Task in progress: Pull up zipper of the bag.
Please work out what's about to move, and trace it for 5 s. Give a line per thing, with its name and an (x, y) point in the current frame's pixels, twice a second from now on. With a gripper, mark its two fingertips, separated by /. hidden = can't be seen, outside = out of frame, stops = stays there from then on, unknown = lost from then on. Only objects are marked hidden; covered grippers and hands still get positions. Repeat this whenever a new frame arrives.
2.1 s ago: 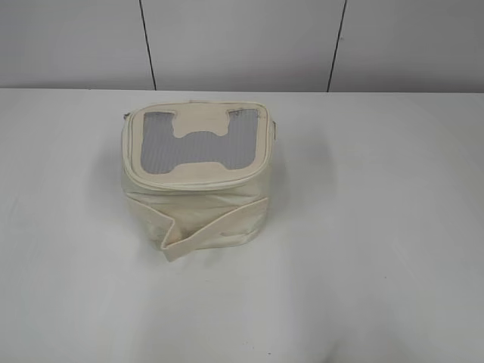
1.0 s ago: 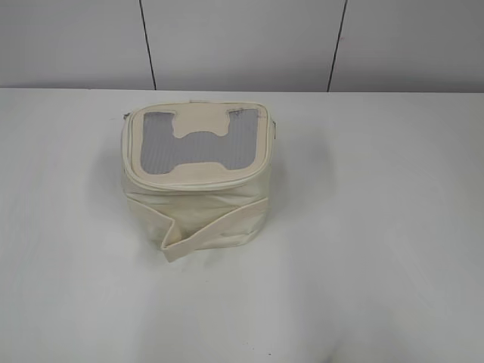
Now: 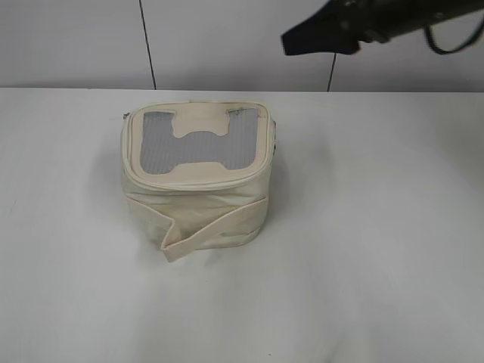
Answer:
metal ring zipper pull: (126, 117) (125, 118) (122, 128) (120, 130) (121, 130) (122, 128) (123, 126) (125, 124) (123, 126) (114, 147) (107, 185)
robot's left gripper: outside outside outside outside (63, 70)/(70, 72) (101, 119)/(113, 138) (112, 119)/(124, 140) (125, 130)/(133, 144) (122, 141)/(122, 142) (99, 156)/(99, 157) (89, 190)/(89, 191)
robot's right gripper: (286, 43)/(302, 35) (162, 76)/(176, 69) (161, 114)/(170, 109) (165, 114)/(166, 113) (165, 117)/(167, 116) (165, 117)/(167, 116) (165, 117)/(166, 117) (165, 117)/(167, 116) (168, 115)/(170, 115) (173, 112)/(174, 112) (169, 114)/(171, 114)

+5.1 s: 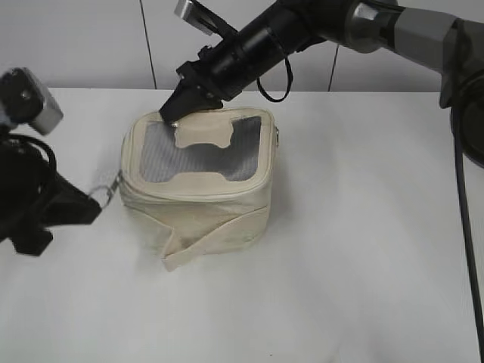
metal ring zipper pull: (106, 191) (141, 209) (209, 218) (221, 221) (213, 218) (207, 216) (208, 216) (209, 212) stops
robot's left gripper: (92, 206)/(92, 206) (122, 240)/(122, 241) (221, 241)/(222, 243) (205, 258)/(215, 280) (124, 118)/(137, 128) (225, 70)/(236, 79) (239, 103)/(249, 115) (238, 115)/(239, 117) stops
robot's right gripper: (170, 114)/(171, 114) (172, 112)/(173, 113) (173, 112)/(175, 112) (187, 89)/(203, 91) (297, 59)/(312, 62) (310, 152)/(324, 155) (305, 151)/(321, 153) (304, 156)/(320, 158) (293, 160)/(308, 157) (263, 160)/(279, 156) (261, 158)/(263, 157)

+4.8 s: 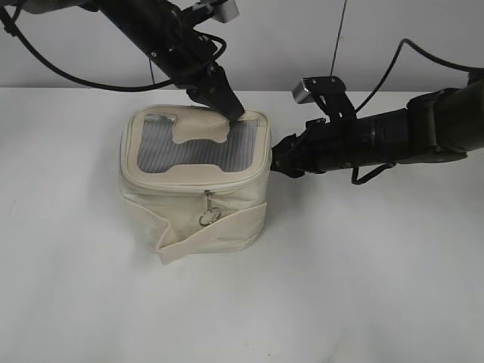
metal ring zipper pull: (209, 210) (209, 210) (209, 210) (209, 210) (209, 209) (210, 209) (210, 209) (211, 211) (198, 206) (185, 201) (179, 202)
metal ring zipper pull: hidden hidden hidden hidden hidden (270, 153) (270, 153) (278, 156) (241, 176) (202, 197) (186, 204)
robot's right gripper: (259, 161)/(271, 157) (268, 154)/(269, 154) (264, 173)/(280, 169) (261, 162)/(281, 157) (256, 159)/(273, 155) (256, 156)/(267, 153) (261, 151)/(261, 151) (282, 173)/(283, 173) (281, 216)/(281, 216) (186, 227)/(187, 227) (162, 235)/(163, 234)

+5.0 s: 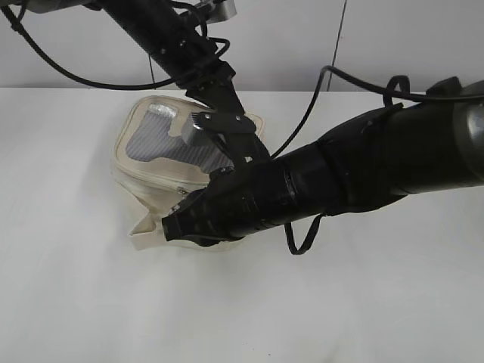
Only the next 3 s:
metal ring zipper pull: (178, 203) (190, 205) (194, 204) stops
metal ring zipper pull: (186, 204) (195, 206) (200, 205) (205, 204) stops
robot's left gripper: (237, 114)/(239, 115) (221, 54)/(233, 54) (134, 10)/(150, 9) outside stops
robot's right gripper: (162, 236)/(164, 236) (226, 260)/(255, 248) (407, 307)/(439, 286) outside stops

